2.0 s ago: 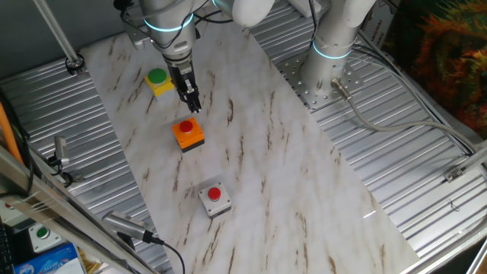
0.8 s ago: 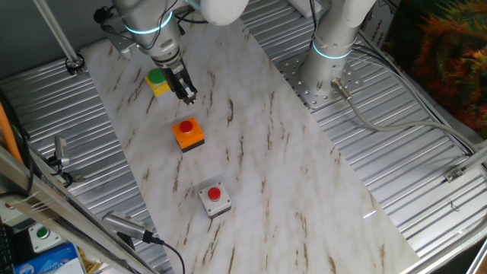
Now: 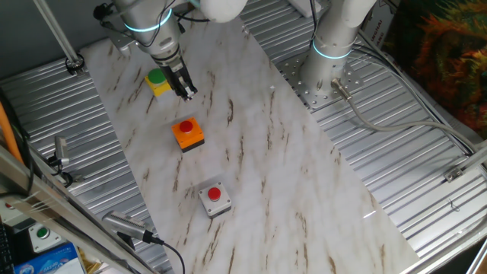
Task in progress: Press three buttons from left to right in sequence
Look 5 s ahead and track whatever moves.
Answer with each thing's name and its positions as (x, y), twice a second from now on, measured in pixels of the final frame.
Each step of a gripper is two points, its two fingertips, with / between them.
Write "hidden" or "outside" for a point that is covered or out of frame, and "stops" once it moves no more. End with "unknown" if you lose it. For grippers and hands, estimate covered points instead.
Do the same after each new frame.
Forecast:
gripper: (188, 99)/(188, 99) (181, 76)/(181, 76) (173, 70)/(173, 70) (162, 72)/(162, 72) stops

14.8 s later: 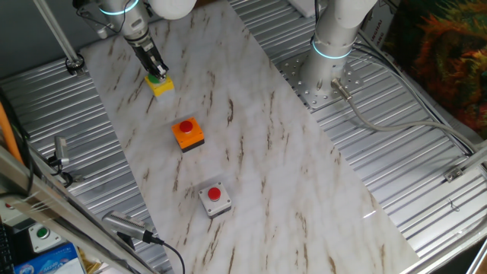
gripper: (161, 81)/(161, 81) (162, 84)/(162, 84) (163, 90)/(163, 90) (165, 104)/(165, 104) (170, 120)/(170, 120) (171, 119)/(171, 119) (178, 124)/(178, 124) (183, 122)/(183, 122) (184, 122)/(184, 122) (186, 128)/(186, 128) (188, 126)/(188, 126)

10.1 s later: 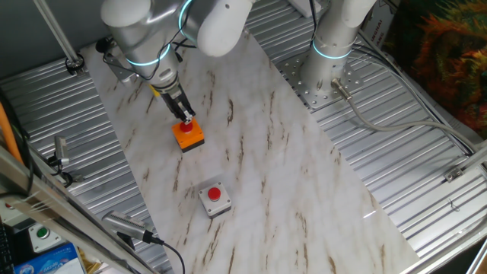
gripper: (187, 121)/(187, 121) (187, 122)/(187, 122) (187, 122)/(187, 122) (187, 122)/(187, 122) (186, 122)/(186, 122) (186, 122)/(186, 122) (187, 122)/(187, 122) (187, 121)/(187, 121) (186, 119)/(186, 119) (186, 118)/(186, 118) (193, 134)/(193, 134)

